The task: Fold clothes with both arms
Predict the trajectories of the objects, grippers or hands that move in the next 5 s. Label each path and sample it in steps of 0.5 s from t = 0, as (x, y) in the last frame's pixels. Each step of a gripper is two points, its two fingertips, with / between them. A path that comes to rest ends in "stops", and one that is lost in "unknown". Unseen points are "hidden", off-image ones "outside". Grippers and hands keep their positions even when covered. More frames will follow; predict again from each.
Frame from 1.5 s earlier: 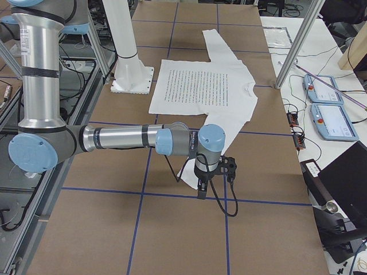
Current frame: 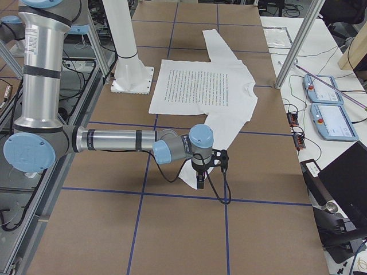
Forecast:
white long-sleeved printed shirt: (210, 97) (210, 97) (210, 97) (210, 97) (210, 97) (210, 97) (210, 96) (210, 96) (209, 93) (209, 89) (208, 86)
robot's right gripper: (201, 168)/(201, 186) (201, 173)/(200, 190) (200, 170)/(199, 187) (197, 176)/(195, 192) (196, 178)/(195, 192) (195, 179)/(194, 191) (195, 182)/(194, 186) (197, 170)/(197, 170) (206, 134)/(206, 134) (221, 84)/(221, 84) (219, 58)/(219, 58)

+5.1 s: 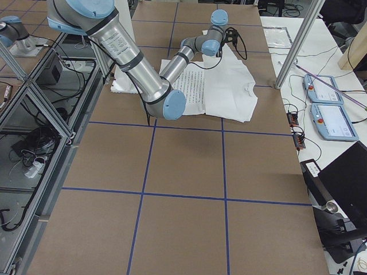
robot's left gripper: outside outside outside outside outside outside outside (219, 5)/(217, 9) (218, 13)/(217, 18) (216, 21)/(217, 25) (213, 28)/(215, 32)
robot's right gripper: (217, 56)/(217, 56) (213, 56)/(213, 56) (216, 54)/(216, 54) (215, 56)/(215, 56) (218, 60)/(218, 60) (217, 56)/(218, 61) (217, 54)/(219, 64) (225, 71)/(226, 80) (233, 90)/(236, 100) (241, 107)/(245, 120) (243, 112)/(247, 125)

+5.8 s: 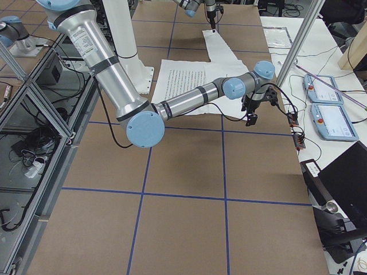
robot's left gripper: (212, 28)/(213, 33) (211, 28)/(212, 33) (211, 29)/(212, 33) (210, 30)/(211, 33) (211, 31)/(211, 32) (212, 31)/(212, 31) (214, 30)/(214, 30) (218, 39)/(219, 39) (227, 49)/(227, 49) (231, 53)/(231, 53) (224, 62)/(225, 62)

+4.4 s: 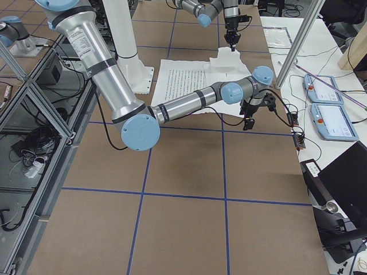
robot's left gripper: (232, 52)/(232, 52) (225, 61)/(225, 61) (223, 72)/(223, 72) (216, 81)/(216, 81) (214, 85)/(215, 85) (210, 86)/(213, 86) (209, 82)/(214, 84) (203, 70)/(207, 72) (198, 54)/(198, 58) (193, 44)/(192, 48) (189, 38)/(189, 43)
robot's right gripper: (241, 115)/(245, 129) (240, 117)/(244, 131) (239, 120)/(242, 134) (238, 122)/(241, 136) (238, 122)/(241, 136) (238, 122)/(241, 136) (236, 122)/(239, 136) (219, 116)/(219, 129) (198, 103)/(196, 115) (181, 95)/(178, 106) (167, 96)/(164, 107)

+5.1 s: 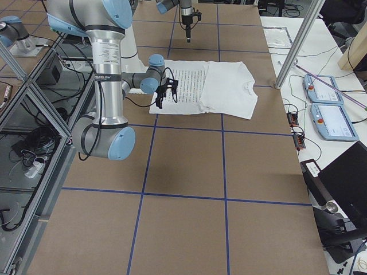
robot's left gripper: (189, 38)/(189, 43) (189, 39)/(188, 43) (189, 39)/(188, 43) (189, 39)/(188, 44) (189, 39)/(189, 44) (189, 39)/(189, 44) (189, 39)/(189, 44) (189, 39)/(189, 44) (186, 41)/(187, 46) (170, 50)/(172, 55) (166, 57)/(168, 63)
robot's right gripper: (165, 98)/(161, 108) (161, 103)/(157, 113) (158, 105)/(154, 115) (155, 106)/(151, 115) (155, 108)/(152, 115) (154, 109)/(151, 116) (153, 109)/(152, 113) (152, 110)/(152, 111) (153, 108)/(153, 109) (158, 105)/(158, 106) (160, 103)/(160, 103)

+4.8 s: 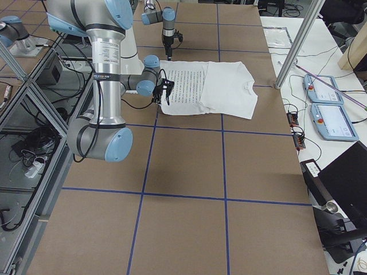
white long-sleeved printed shirt: (206, 89) (206, 89) (206, 89) (206, 89) (206, 89) (206, 89) (206, 89) (207, 88) (207, 87) (203, 85) (198, 83)
robot's left gripper: (167, 55)/(169, 61) (163, 58)/(165, 64) (161, 59)/(163, 65) (161, 59)/(162, 65) (161, 60)/(162, 65) (161, 61)/(162, 65) (161, 61)/(161, 64) (160, 62)/(161, 63) (160, 59)/(160, 59) (159, 51)/(159, 52) (153, 45)/(153, 45)
robot's right gripper: (160, 103)/(159, 104) (160, 103)/(160, 103) (160, 103)/(160, 103) (160, 103)/(160, 104) (160, 103)/(160, 104) (161, 103)/(161, 104) (161, 103)/(161, 104) (161, 104)/(161, 104) (161, 102)/(161, 102) (159, 96)/(158, 97) (146, 88)/(146, 89)

